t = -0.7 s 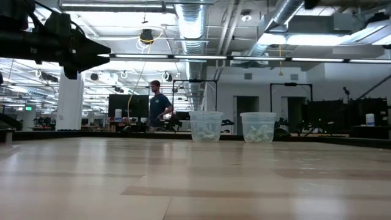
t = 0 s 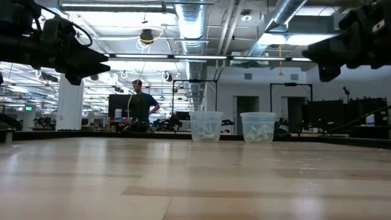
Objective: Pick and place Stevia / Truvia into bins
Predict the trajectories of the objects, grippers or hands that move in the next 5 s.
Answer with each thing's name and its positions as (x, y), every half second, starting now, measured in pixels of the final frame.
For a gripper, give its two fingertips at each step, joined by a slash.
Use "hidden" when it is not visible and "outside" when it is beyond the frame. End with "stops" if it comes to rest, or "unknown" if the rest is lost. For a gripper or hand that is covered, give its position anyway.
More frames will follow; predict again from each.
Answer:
robot's right gripper: (307, 49)/(302, 54) (308, 57)/(302, 62) stops

